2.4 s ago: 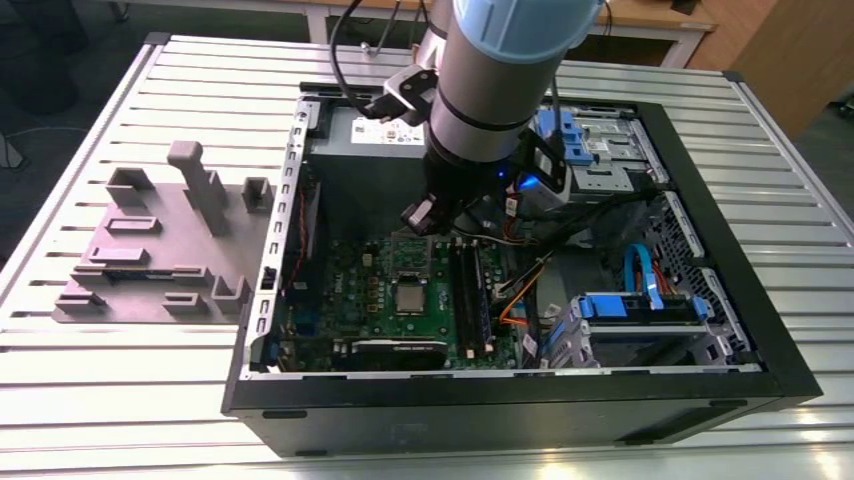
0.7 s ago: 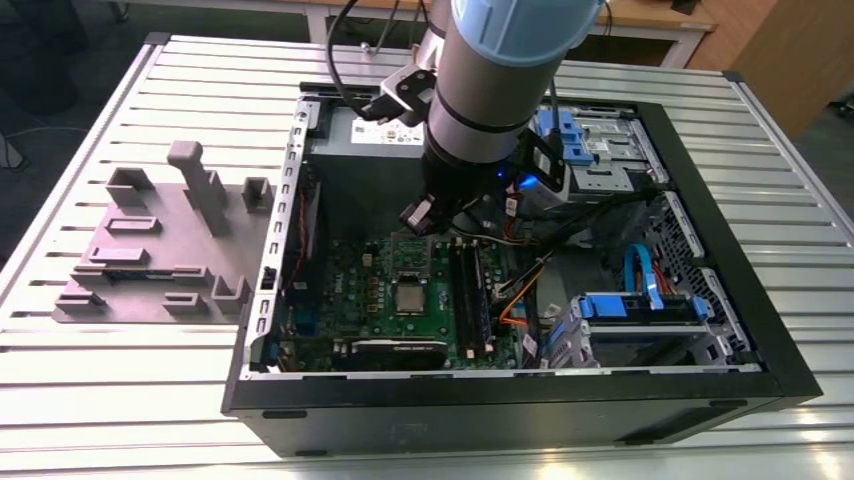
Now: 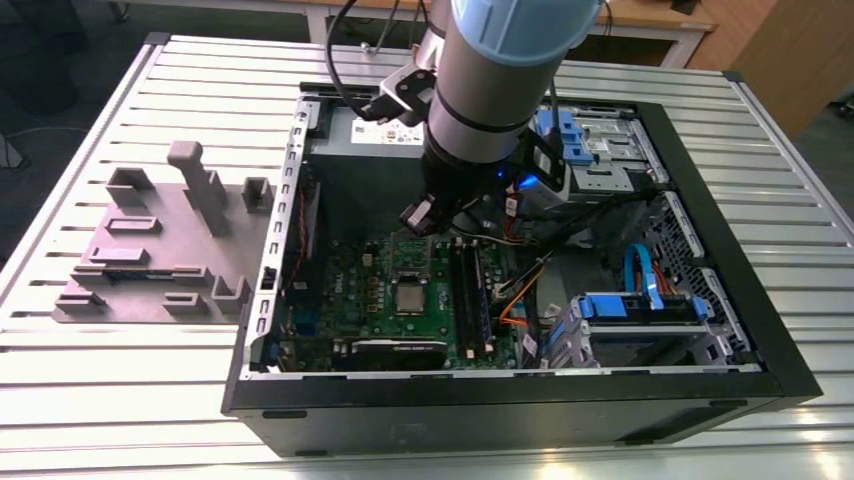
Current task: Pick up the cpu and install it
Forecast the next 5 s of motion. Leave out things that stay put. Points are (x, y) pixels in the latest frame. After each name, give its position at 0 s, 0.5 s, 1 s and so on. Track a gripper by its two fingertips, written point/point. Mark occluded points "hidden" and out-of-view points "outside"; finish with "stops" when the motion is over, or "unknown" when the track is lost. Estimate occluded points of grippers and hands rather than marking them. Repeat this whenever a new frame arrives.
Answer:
metal CPU socket cover: (411, 255) (411, 255) (411, 255) (411, 255) (411, 256) (411, 257) (411, 259) (411, 261) (411, 263) (411, 266) (411, 277)
gripper: (443, 229)/(443, 229) (443, 228)/(443, 229) (443, 230)/(442, 230) (442, 232)/(442, 232) (442, 235)/(441, 235) (441, 239)/(441, 240) (441, 244)/(441, 245) (441, 248)/(441, 248) (441, 251)/(441, 251) stops

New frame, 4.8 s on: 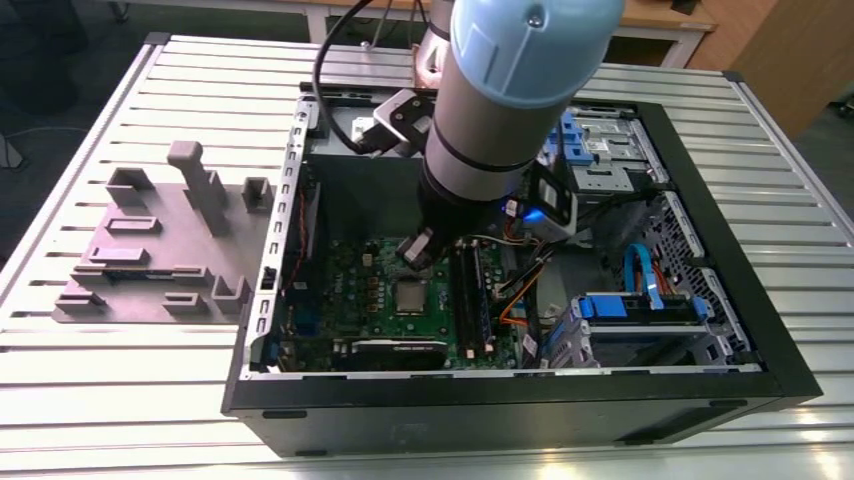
metal CPU socket cover: (411, 268) (410, 291) (410, 300) stops
gripper: (442, 256)/(441, 256) (442, 258)/(442, 258) (441, 262)/(440, 262) (440, 263)/(439, 263) (440, 263)/(439, 263) (440, 263)/(439, 263) (448, 263)/(447, 263) (462, 261)/(461, 261) (463, 252)/(463, 252) (463, 245)/(463, 245) (462, 241)/(462, 242)

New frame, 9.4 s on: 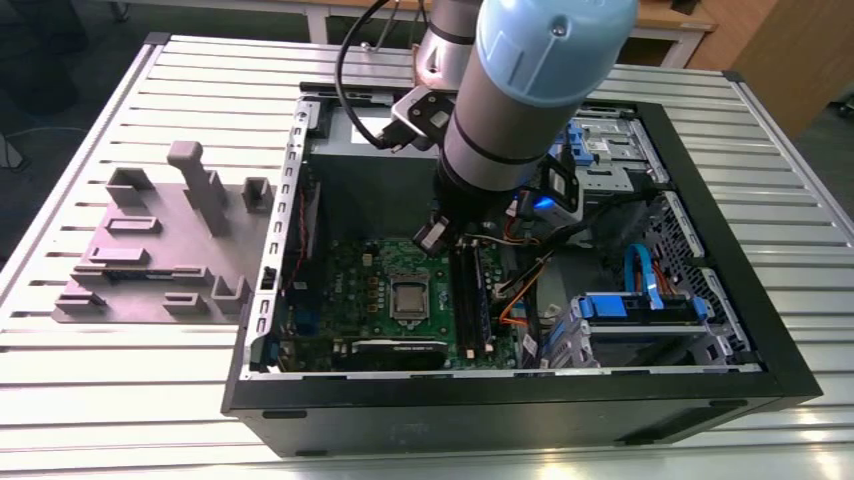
gripper: (452, 243)/(451, 243) (451, 244)/(451, 244) (451, 245)/(450, 246) (450, 248)/(450, 249) (450, 253)/(450, 253) (450, 257)/(450, 257) stops

